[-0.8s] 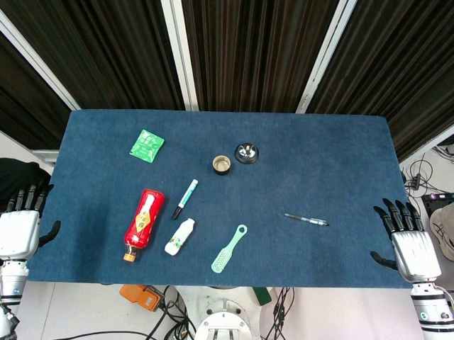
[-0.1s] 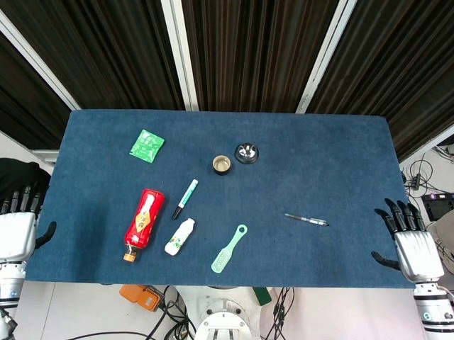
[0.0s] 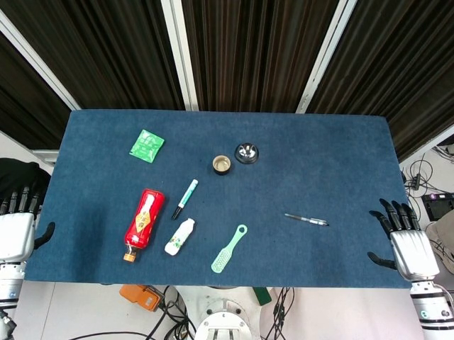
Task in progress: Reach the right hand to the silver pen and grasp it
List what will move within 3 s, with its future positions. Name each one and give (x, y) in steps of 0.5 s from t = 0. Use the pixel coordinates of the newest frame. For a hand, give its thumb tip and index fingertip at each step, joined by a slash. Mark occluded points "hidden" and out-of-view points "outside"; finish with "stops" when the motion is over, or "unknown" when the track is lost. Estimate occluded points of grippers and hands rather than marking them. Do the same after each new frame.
left robot hand: (52, 223)/(37, 194) (49, 224)/(32, 197) (47, 226)/(30, 199) stops
right robot hand: (368, 254)/(370, 212) (334, 235)/(335, 209) (311, 224)/(312, 209) (306, 222)/(307, 214) (303, 222)/(303, 216) (303, 218)/(303, 212) (302, 214)/(302, 208)

